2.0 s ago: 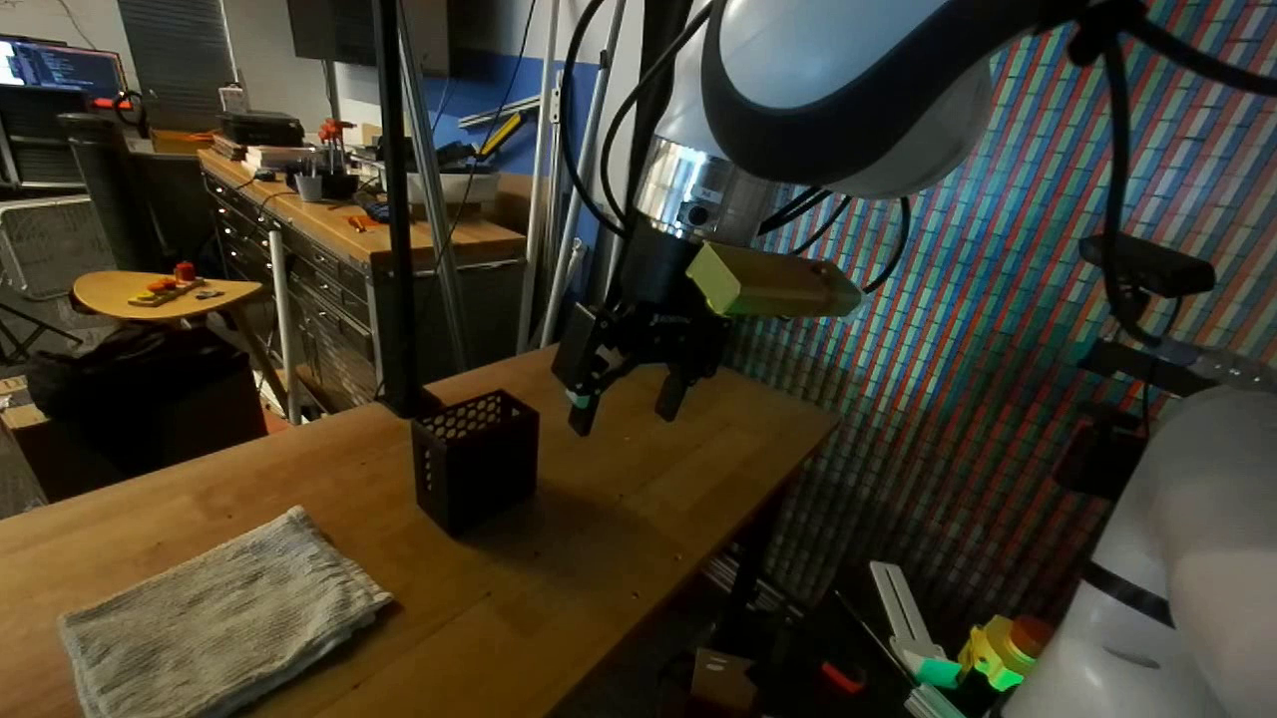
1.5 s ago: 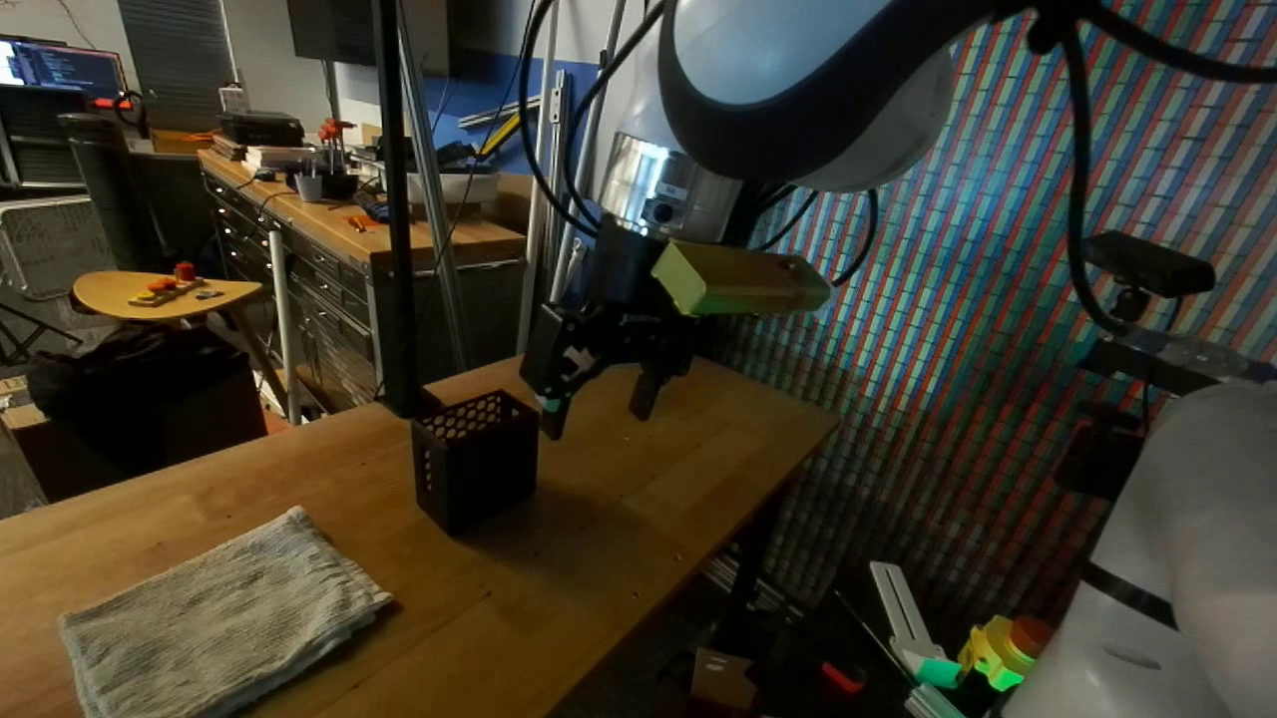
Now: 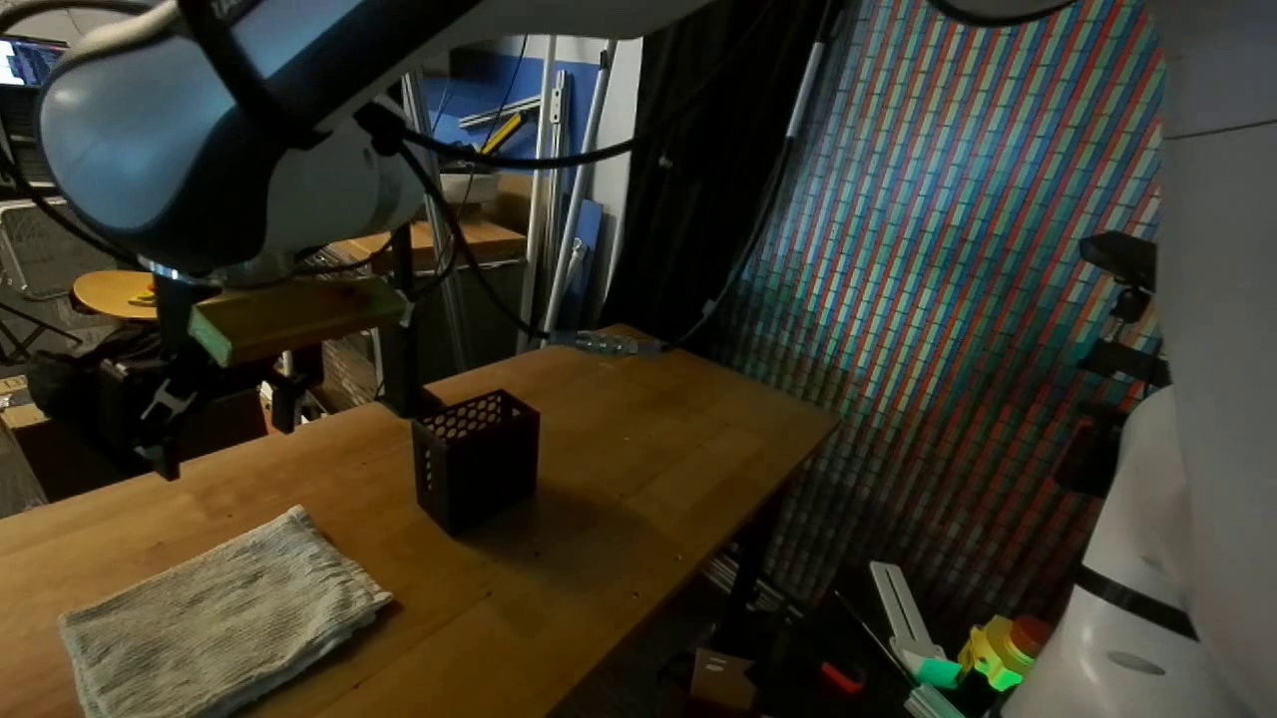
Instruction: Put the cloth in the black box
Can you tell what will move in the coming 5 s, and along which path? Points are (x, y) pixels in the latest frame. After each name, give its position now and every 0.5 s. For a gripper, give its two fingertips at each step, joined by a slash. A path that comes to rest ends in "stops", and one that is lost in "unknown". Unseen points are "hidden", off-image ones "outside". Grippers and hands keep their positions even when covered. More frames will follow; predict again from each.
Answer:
light grey cloth: (223, 620) (223, 620) (223, 620) (225, 626) (226, 635) (233, 637) (246, 629) (296, 556) (367, 451) (416, 402) (456, 399)
gripper: (280, 428)/(174, 470) (252, 489)/(160, 542) (227, 551)/(154, 616) (236, 600)/(175, 672) (232, 629)/(183, 689) (211, 640)/(196, 656) (231, 614)/(223, 621) (286, 516)/(279, 522) (386, 391)/(380, 396) (442, 337)/(436, 341) (487, 329)/(482, 333)

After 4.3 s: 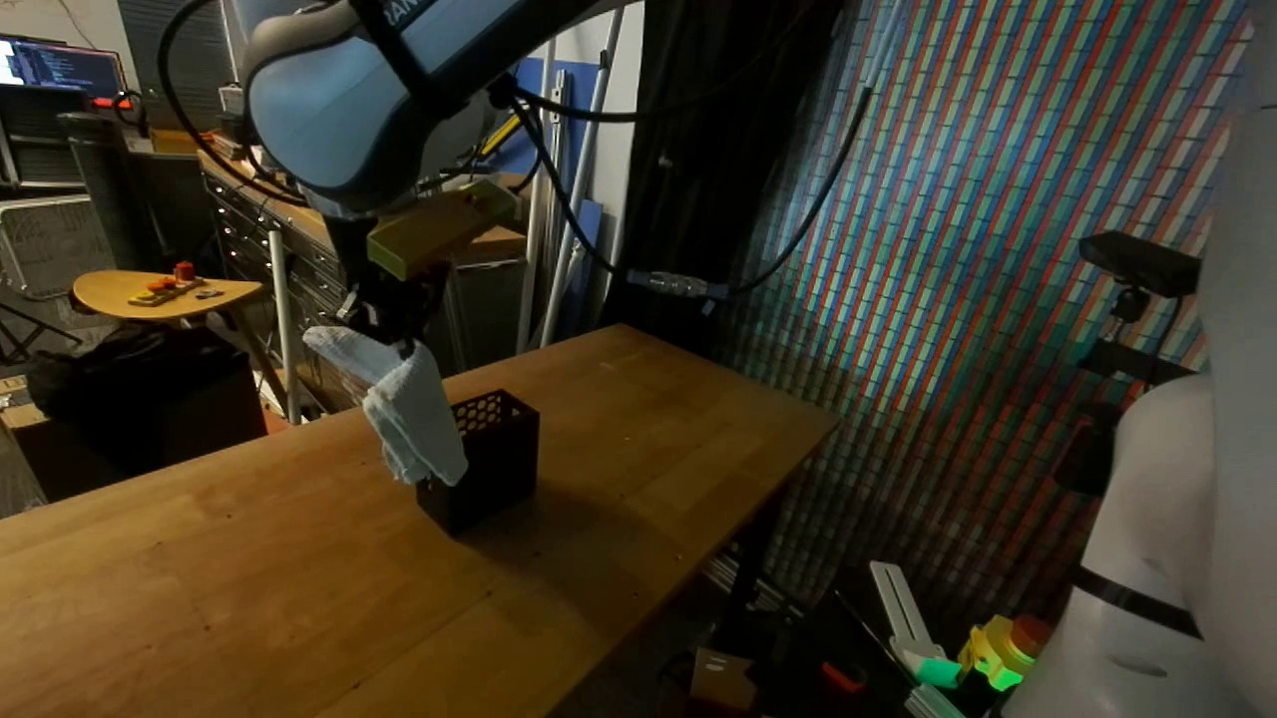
light grey cloth: (397, 403) (437, 400) (477, 398) (487, 410) (482, 428) (494, 433) (505, 438) (491, 450) stops
gripper: (418, 353)/(412, 358) (469, 329)/(464, 333) (492, 341)/(487, 345) (456, 389)/(450, 393) (461, 408)/(456, 411) (503, 400)/(499, 404) (498, 449)/(495, 453) (486, 485)/(483, 488) (483, 490)/(480, 494) (482, 410)/(463, 427) (466, 392)/(459, 397)

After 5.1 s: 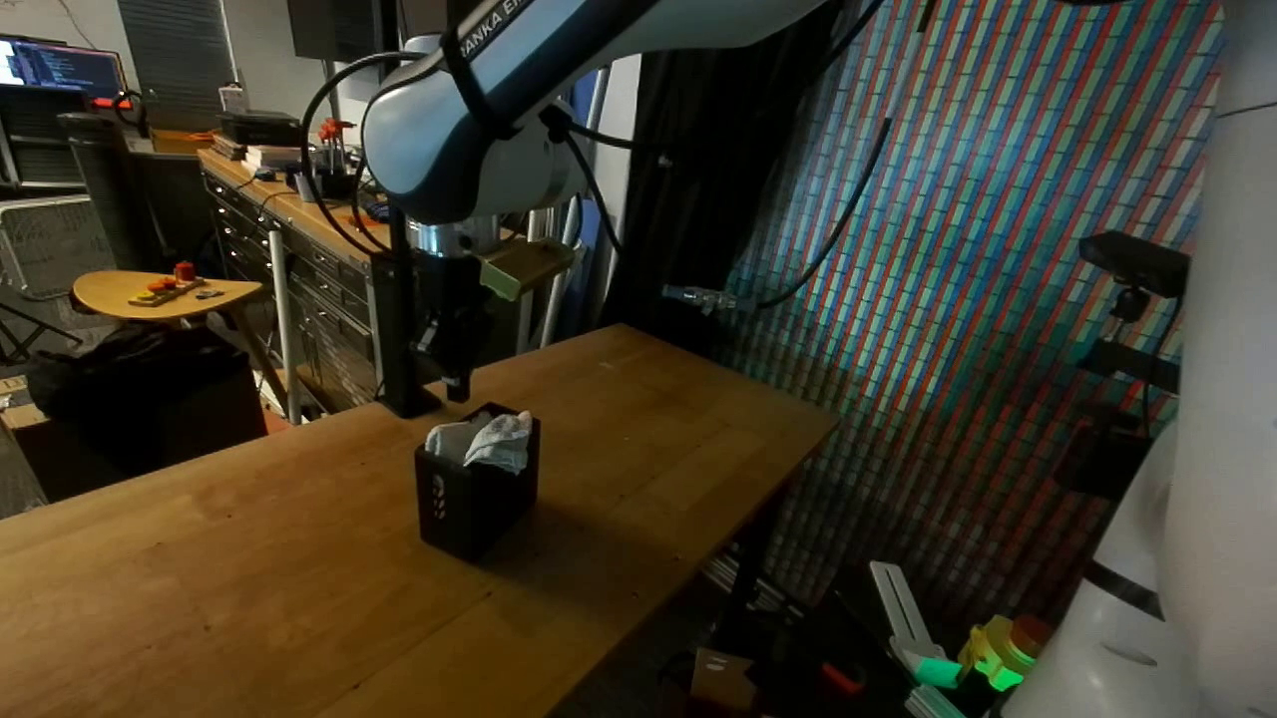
light grey cloth: (481, 449) (481, 449) (481, 451) (468, 468) (454, 489) stops
black perforated box: (477, 483) (477, 483) (477, 483) (467, 489) (457, 501) stops
gripper: (461, 398)/(460, 398) (469, 423)/(468, 423) (480, 442)/(480, 442) (470, 484)/(470, 484) (459, 525)/(459, 525) (456, 530)/(456, 531) (452, 458)/(451, 458) (470, 437)/(470, 437) (471, 443)/(471, 443) (480, 453)/(480, 454) (490, 447)/(490, 447)

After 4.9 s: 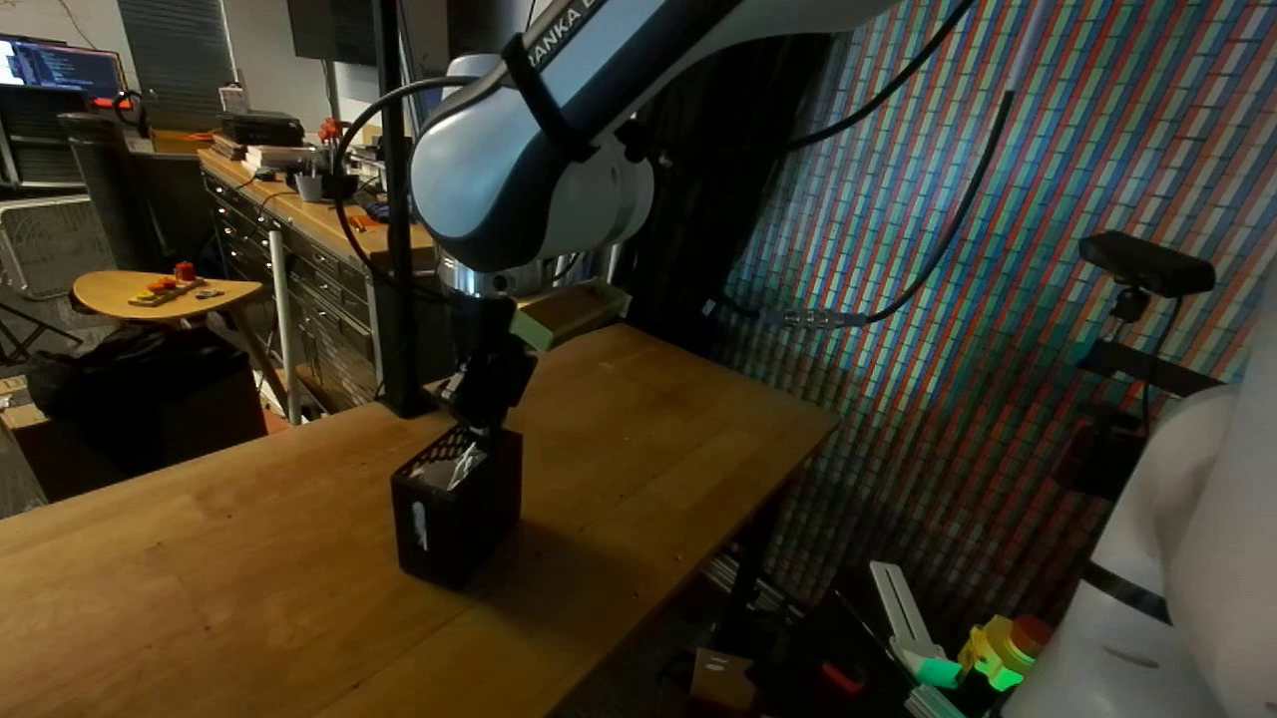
light grey cloth: (453, 493) (453, 493) (453, 493) (453, 493) (453, 493) (453, 493) (453, 494) (455, 500) (455, 505) (449, 513) (443, 521)
gripper: (489, 448)/(489, 448) (488, 442)/(487, 442) (471, 444)/(471, 444) (471, 449)/(471, 449) (472, 449)/(471, 450) (468, 452)/(467, 453) (465, 467)/(465, 468) (468, 488)/(467, 489) (457, 510)/(457, 511) (435, 531)/(435, 532) (438, 539)/(437, 539)

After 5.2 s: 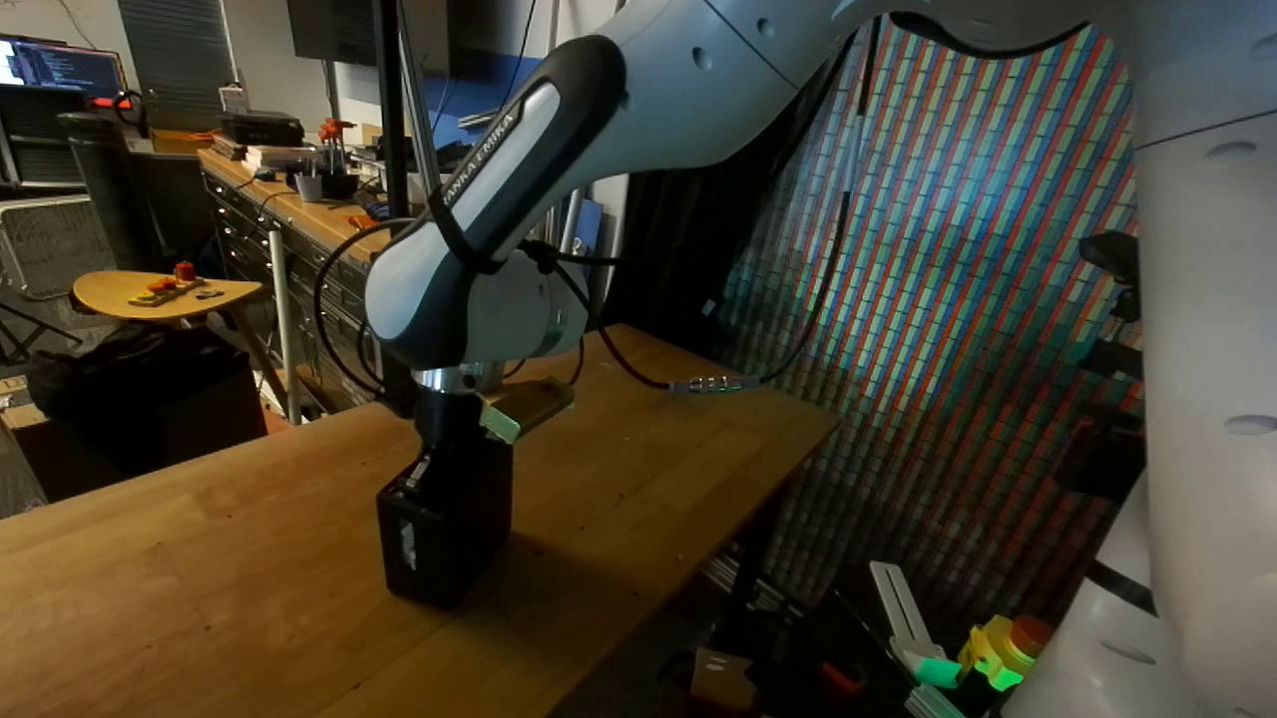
gripper: (441, 535)/(441, 536) (440, 497)/(439, 497) (436, 483)/(436, 484) (429, 474)/(428, 475) (419, 494)/(418, 494) (421, 524)/(420, 524) (437, 541)/(436, 542) (437, 535)/(437, 535) (444, 499)/(443, 500) (450, 494)/(450, 495) (450, 509)/(450, 510)

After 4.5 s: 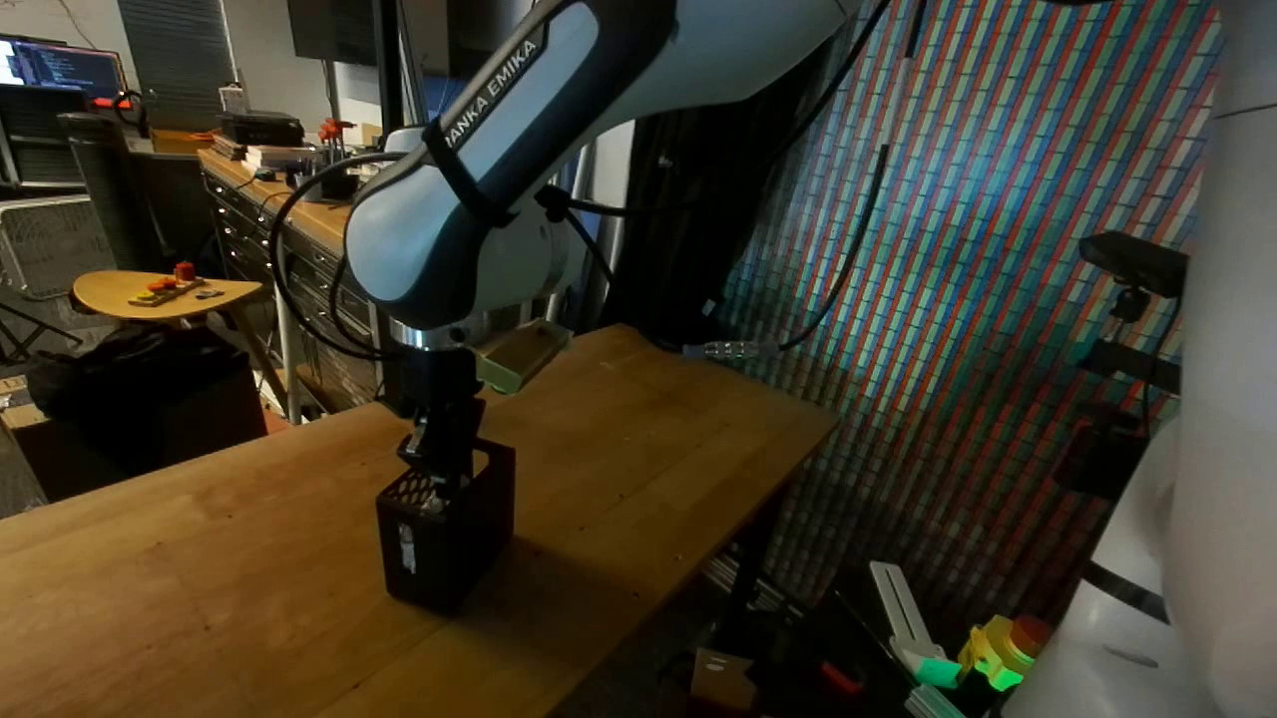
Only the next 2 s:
gripper: (450, 495)/(449, 495) (451, 510)/(451, 511) (460, 531)/(460, 531) (450, 576)/(449, 577) (460, 545)/(459, 546)

